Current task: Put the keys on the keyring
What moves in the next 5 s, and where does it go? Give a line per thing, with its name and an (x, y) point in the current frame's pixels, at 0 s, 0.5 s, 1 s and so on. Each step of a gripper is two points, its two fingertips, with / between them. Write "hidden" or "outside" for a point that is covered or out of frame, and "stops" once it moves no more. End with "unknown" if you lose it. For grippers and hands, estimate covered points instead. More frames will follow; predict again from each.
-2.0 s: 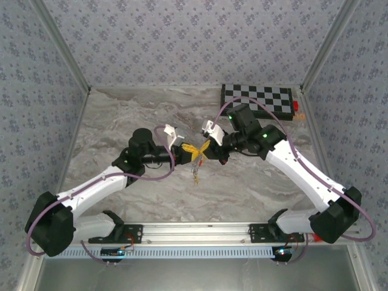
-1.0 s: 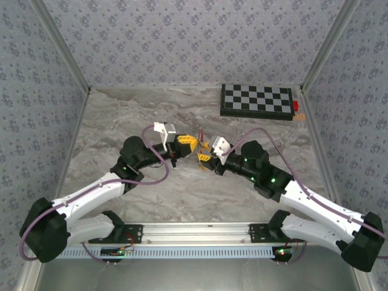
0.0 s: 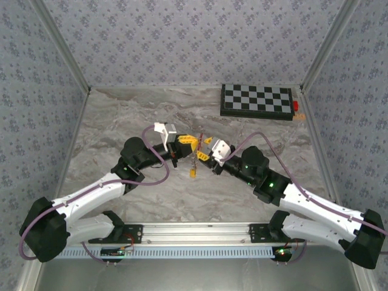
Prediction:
metal keyring with red grip: (199, 145) (200, 142) (198, 144) (197, 143) (197, 143) (198, 143) (198, 144) (199, 145) (202, 147) (201, 150) (199, 154)
small yellow-headed key: (200, 147) (202, 145) (202, 146) (202, 147) (202, 146) (201, 144) (200, 142) (200, 149) (199, 160) (198, 168) (197, 174)
robot's left gripper: (197, 139)/(197, 139) (197, 139)/(197, 139) (197, 138)/(197, 138) (197, 138)/(197, 138) (197, 138)/(197, 138) (197, 138)/(197, 138) (197, 138)/(197, 138) (197, 137)/(197, 137) (196, 137)/(197, 139) (192, 141)/(194, 144) (193, 144)/(195, 148)
robot's right gripper: (198, 151)/(204, 142) (202, 146)/(202, 146) (197, 152)/(200, 148) (208, 151)/(213, 145) (207, 142)/(210, 137) (201, 139)/(203, 135) (200, 138)/(200, 137) (199, 139)/(199, 139) (203, 141)/(203, 141) (206, 142)/(206, 142) (202, 148)/(202, 148)

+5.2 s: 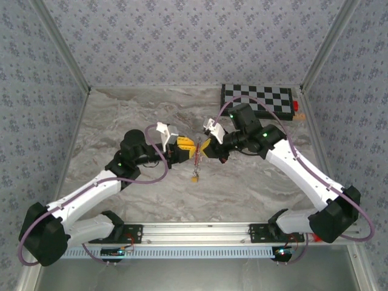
metal keyring with red grip: (198, 155) (199, 159) (199, 161) (200, 158) (201, 155) (197, 150) (194, 145) (195, 146) (194, 145) (190, 142) (194, 143)
key with yellow tag: (194, 178) (200, 180) (201, 182) (206, 176) (203, 176) (201, 173) (199, 170) (203, 162) (203, 162) (194, 166) (193, 168)
small yellow-headed key: (197, 176) hidden hidden hidden hidden hidden (199, 145) (200, 141) (200, 141) (200, 145) (199, 146)
robot's left gripper: (194, 143)/(195, 147) (195, 145)/(197, 149) (196, 147)/(197, 151) (197, 148)/(199, 153) (199, 151)/(199, 152) (196, 147)/(196, 147) (192, 138)/(192, 138) (192, 134)/(192, 134) (191, 136)/(191, 136) (195, 139)/(195, 139) (195, 140)/(195, 140)
robot's right gripper: (201, 151)/(201, 151) (202, 152)/(202, 152) (201, 153)/(201, 153) (201, 154)/(201, 154) (201, 153)/(201, 153) (205, 155)/(207, 148) (205, 155)/(210, 147) (200, 149)/(206, 140) (208, 147)/(214, 138) (200, 152)/(206, 143) (196, 153)/(202, 144)

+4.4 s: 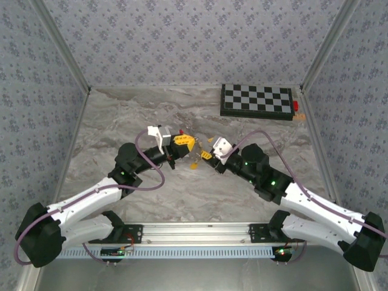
metal keyring with red grip: (190, 142) (193, 143) (197, 143) (197, 143) (195, 143) (194, 144) (192, 142) (193, 143) (196, 149) (198, 150) (196, 143)
key with yellow tag: (194, 165) (193, 168) (193, 170) (194, 171) (196, 171) (194, 172) (185, 170) (183, 168) (192, 170) (197, 171) (193, 167)
small yellow-headed key: (201, 144) (200, 146) (199, 147) (198, 148) (199, 148) (200, 147) (199, 147) (199, 147) (202, 155) (203, 158) (200, 150)
robot's right gripper: (202, 151)/(208, 142) (196, 153)/(202, 144) (195, 155)/(201, 144) (196, 155)/(205, 142) (199, 151)/(203, 145) (200, 149)/(200, 149) (197, 149)/(197, 149) (196, 149)/(196, 149) (197, 152)/(201, 145) (214, 144)/(217, 139) (204, 143)/(207, 138)

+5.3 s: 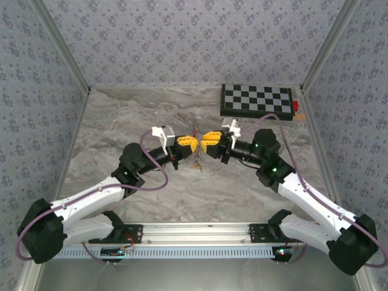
metal keyring with red grip: (196, 143) (195, 143) (197, 146) (200, 152) (201, 155) (201, 155) (200, 156) (199, 158) (200, 152) stops
key with yellow tag: (196, 166) (198, 167) (199, 171) (194, 173) (194, 175) (202, 179) (200, 177) (195, 177) (201, 175) stops
small yellow-headed key: (200, 149) (200, 146) (201, 161) (197, 171) (198, 173) (206, 176) (202, 176) (197, 176) (203, 175) (201, 149) (202, 148)
robot's left gripper: (197, 140)/(197, 140) (197, 140)/(197, 140) (197, 140)/(197, 142) (192, 140)/(194, 144) (195, 142)/(196, 146) (197, 142)/(198, 146) (199, 146)/(200, 150) (201, 150)/(201, 150) (200, 147)/(200, 147) (198, 142)/(198, 142) (200, 142)/(200, 142)
robot's right gripper: (201, 142)/(203, 138) (200, 141)/(200, 140) (201, 143)/(201, 143) (204, 145)/(204, 145) (204, 149)/(204, 149) (204, 150)/(204, 150) (203, 151)/(203, 151) (203, 151)/(203, 151) (207, 153)/(209, 147) (202, 158)/(208, 149) (200, 150)/(207, 142)

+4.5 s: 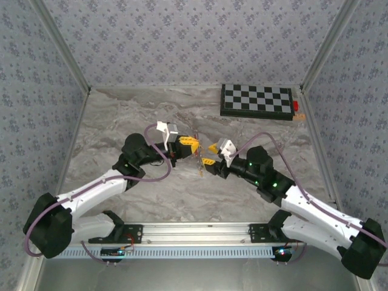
metal keyring with red grip: (198, 149) (199, 150) (200, 150) (201, 150) (201, 151) (201, 152) (201, 153) (201, 155) (202, 159) stops
key with yellow tag: (201, 172) (201, 173) (202, 173) (202, 174) (202, 175) (201, 176) (201, 178) (200, 178) (205, 179) (203, 181) (201, 183)
small yellow-headed key: (201, 149) (202, 148) (203, 147) (204, 145) (205, 155) (206, 164) (206, 174) (204, 177) (206, 178) (205, 180) (204, 181)
robot's left gripper: (198, 142)/(198, 142) (200, 142)/(200, 142) (200, 142)/(200, 142) (201, 144)/(201, 144) (201, 145)/(201, 145) (203, 146)/(203, 146) (202, 147)/(202, 147) (201, 150)/(201, 150) (203, 151)/(203, 151) stops
robot's right gripper: (203, 158)/(209, 149) (200, 151)/(207, 142) (203, 147)/(203, 147) (204, 145)/(204, 145) (206, 146)/(206, 146) (208, 144)/(208, 144) (209, 145)/(209, 145) (207, 147)/(207, 147) (208, 149)/(208, 149) stops

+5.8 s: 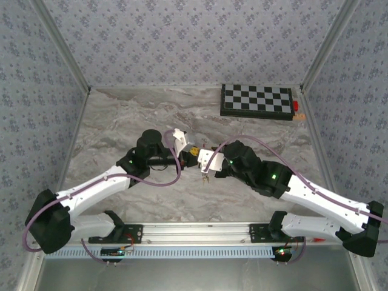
metal keyring with red grip: (204, 159) (204, 158) (193, 142) (181, 126) (170, 110) (172, 125) (174, 138) (180, 148) (189, 156) (193, 159) (194, 159)
key with yellow tag: (204, 179) (201, 181) (189, 161) (176, 141) (163, 121) (165, 129) (165, 135) (169, 141) (174, 149) (177, 152) (177, 153)
small yellow-headed key: (207, 178) (206, 178) (192, 157) (178, 136) (164, 115) (171, 132) (176, 144) (180, 150) (183, 157) (187, 159) (187, 159)
robot's left gripper: (204, 155)/(204, 155) (201, 148)/(205, 155) (175, 132)/(190, 147) (151, 132)/(171, 141) (134, 132)/(156, 138) (132, 133)/(154, 138) stops
robot's right gripper: (209, 152)/(209, 152) (211, 151)/(211, 151) (211, 142)/(211, 142) (186, 116)/(186, 116) (173, 107)/(173, 107) (182, 125)/(182, 125) (184, 137)/(184, 137) (192, 155)/(192, 155) (204, 168)/(204, 168) (209, 176)/(212, 171) (216, 163)/(224, 155)

